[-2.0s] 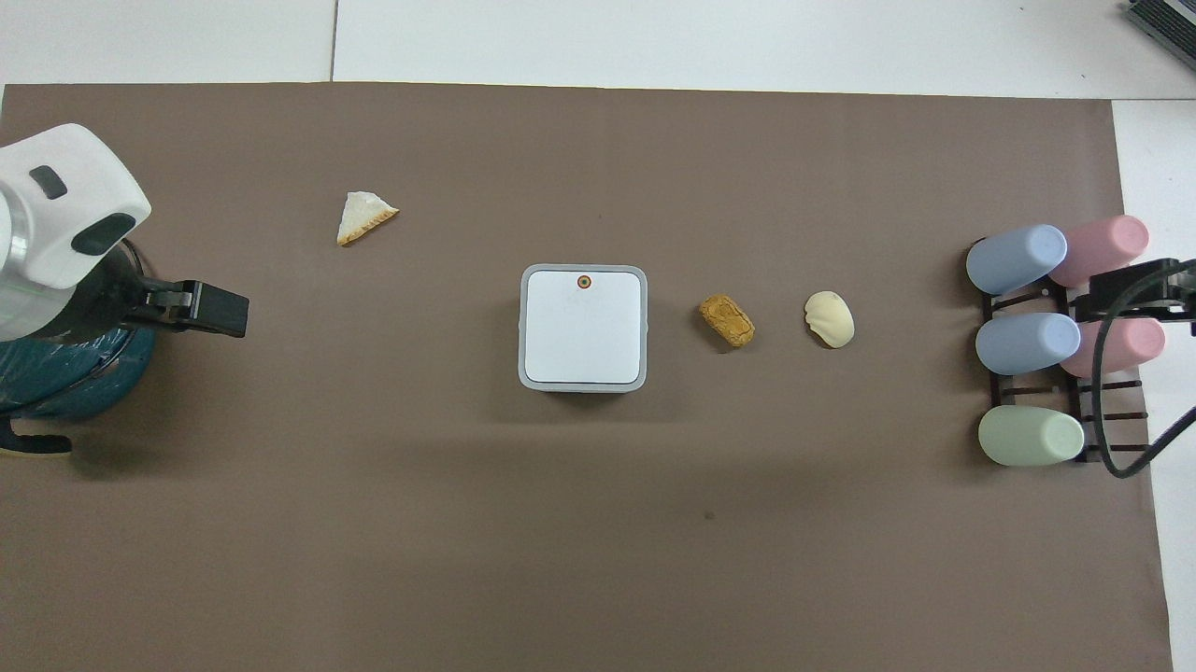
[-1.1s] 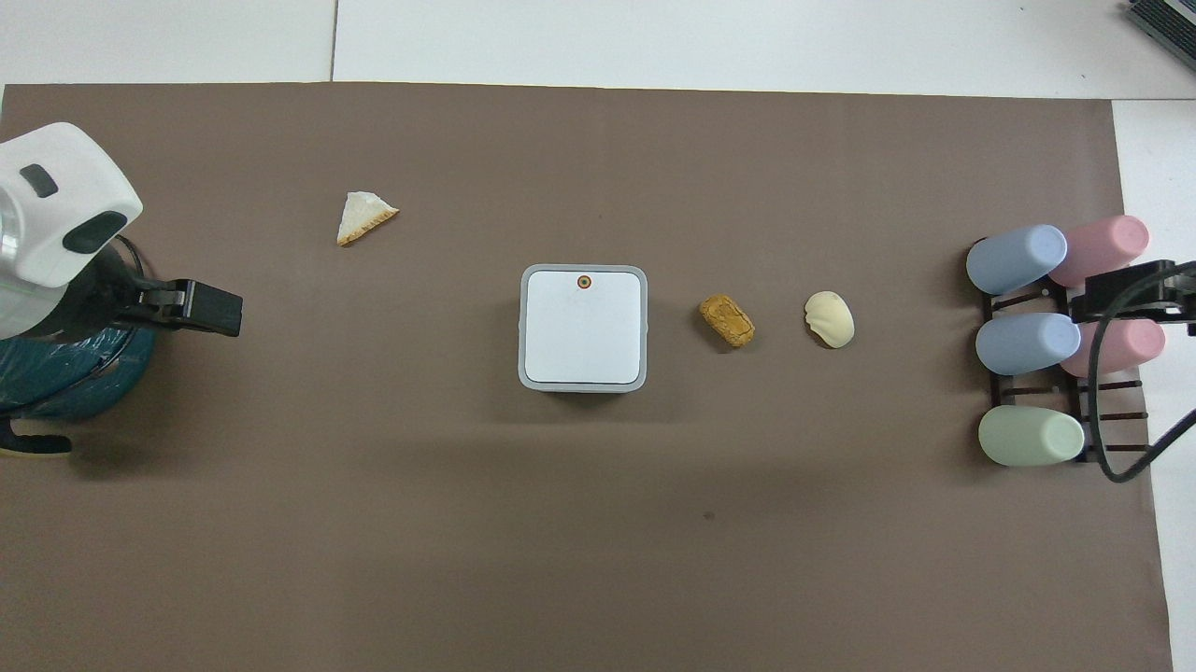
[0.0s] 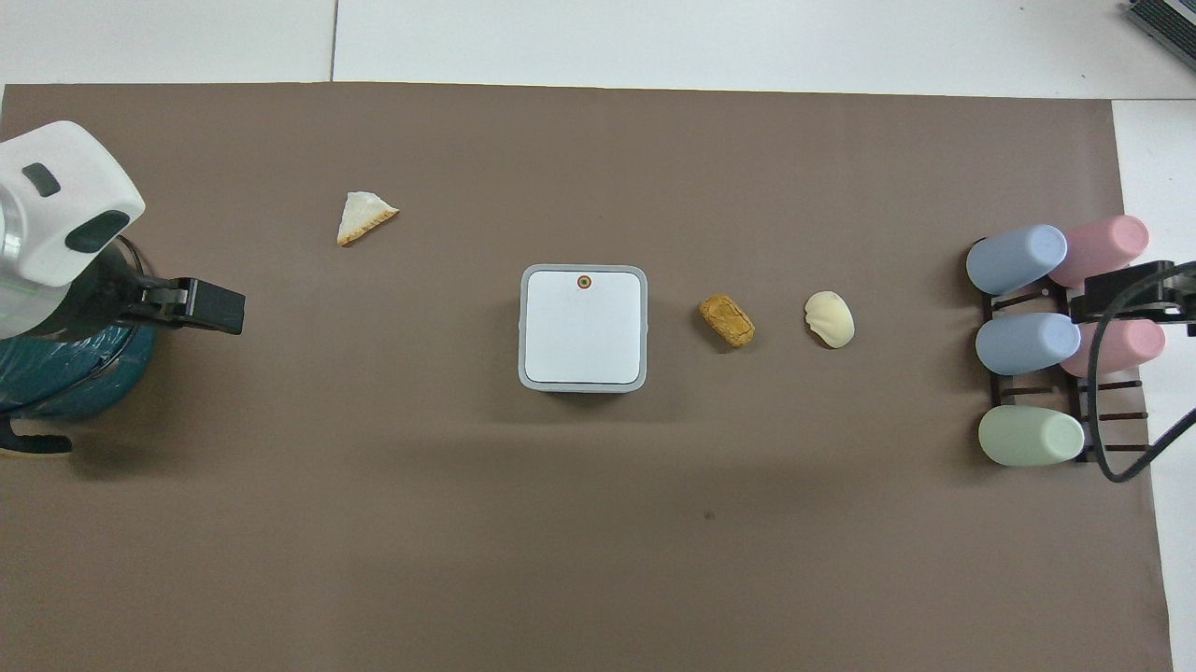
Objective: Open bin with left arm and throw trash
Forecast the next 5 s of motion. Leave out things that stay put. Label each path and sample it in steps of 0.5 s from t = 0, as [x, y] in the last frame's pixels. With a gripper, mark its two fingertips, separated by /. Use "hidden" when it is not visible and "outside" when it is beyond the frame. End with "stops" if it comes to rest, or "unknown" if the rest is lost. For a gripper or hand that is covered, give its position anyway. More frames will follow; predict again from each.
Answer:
white bin lid: [583, 327] [583, 327] [583, 327] [583, 327] [583, 327] [583, 327] [583, 327] [583, 327] [583, 327] [583, 327] [583, 356]
cream dumpling: [830, 317] [830, 317] [830, 317] [830, 317] [830, 317] [830, 317] [830, 317] [830, 304] [848, 275] [848, 264] [815, 263]
robot's left gripper: [233, 319]/[129, 314] [236, 319]/[133, 313] [246, 321]/[143, 313] [286, 323]/[221, 318] [386, 309]/[385, 309] [501, 280]/[500, 280] [548, 275]/[547, 276] [580, 282]/[579, 282] [582, 283]/[580, 283] [580, 284]/[579, 285] [505, 258]/[504, 258]
robot's right gripper: [1191, 322]/[1082, 311] [1108, 307]/[1014, 296] [1006, 305]/[924, 312] [935, 278]/[872, 307] [887, 294]/[830, 323] [871, 309]/[816, 338] [847, 312]/[807, 333] [834, 308]/[821, 314] [848, 282]/[839, 284] [848, 269]/[839, 270] [849, 268]/[840, 268]

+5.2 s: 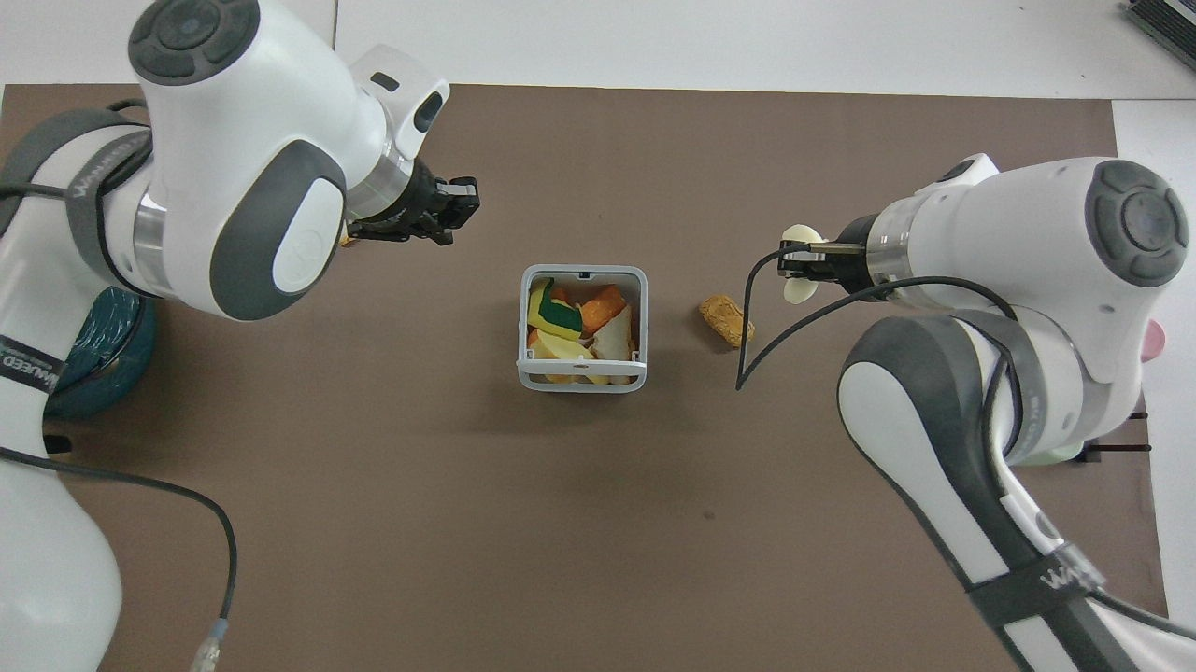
cream dumpling: [800, 263] [670, 268] [609, 281] [584, 305] [606, 325] stops
white bread wedge: [366, 217] [366, 217] [366, 217] [366, 217] [366, 217] [373, 217] [384, 211] [418, 217] [494, 253] [573, 295] [574, 304]
robot's left gripper: [445, 233]/[444, 233] [382, 193]/[356, 194] [393, 195]/[323, 181] [380, 202]/[318, 179] [395, 239]/[339, 214] [388, 235]/[354, 219] [378, 224]/[359, 216] [422, 226]/[410, 222] [508, 261]/[495, 259] [571, 294]/[557, 293] [603, 308]/[538, 299]
robot's right gripper: [799, 269]/[790, 268] [668, 272]/[659, 272] [609, 286]/[601, 288] [603, 302]/[570, 307] [624, 299]/[554, 310] [669, 259]/[597, 265] [782, 232]/[719, 260] [780, 276]/[730, 316] [759, 294]/[712, 335] [750, 297]/[711, 335] [737, 296]/[717, 313]

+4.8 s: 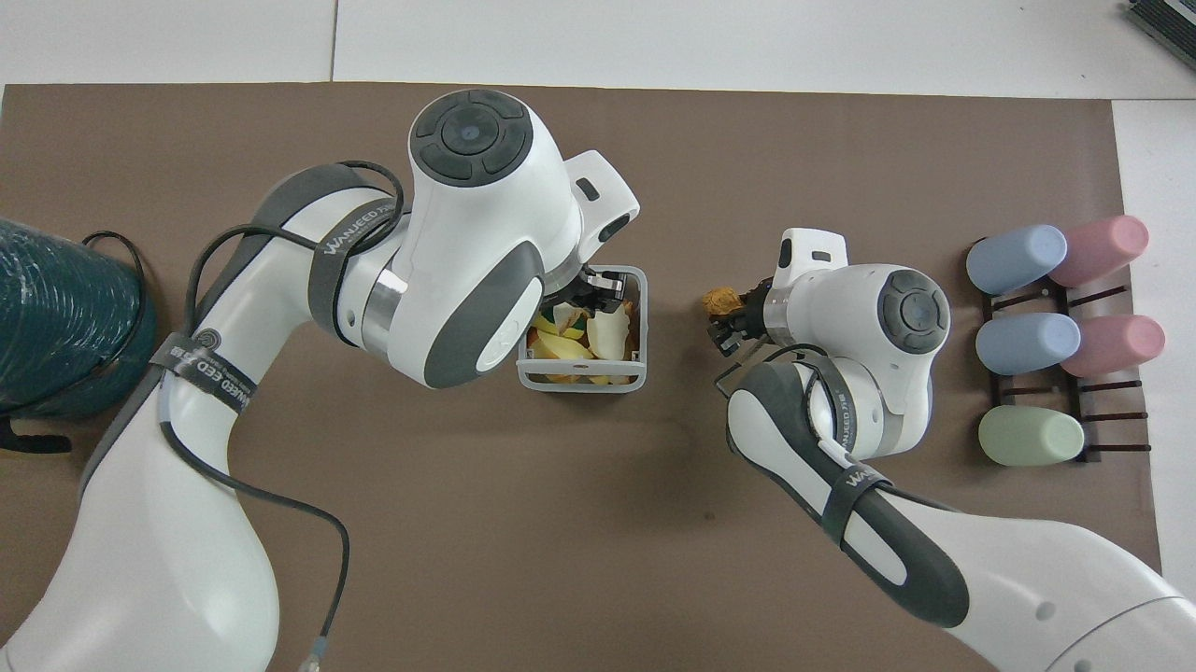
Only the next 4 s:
golden fried nugget: [729, 314] [752, 285] [725, 256] [650, 276] [607, 304] [600, 321] [614, 332] stops
robot's left gripper: [588, 305]/[546, 300] [598, 302]/[527, 294] [471, 260]/[396, 262] [283, 244]/[200, 241] [222, 312]/[129, 305] [230, 313]/[127, 305] [235, 296]/[132, 287] [246, 289]/[145, 280] [256, 289]/[156, 280]
robot's right gripper: [737, 303]/[717, 320] [764, 274]/[741, 290] [757, 243]/[730, 255] [657, 273]/[626, 282] [624, 300]/[594, 308] [614, 316]/[583, 326] [637, 298]/[568, 318] [749, 219]/[676, 236] [950, 219]/[862, 227]

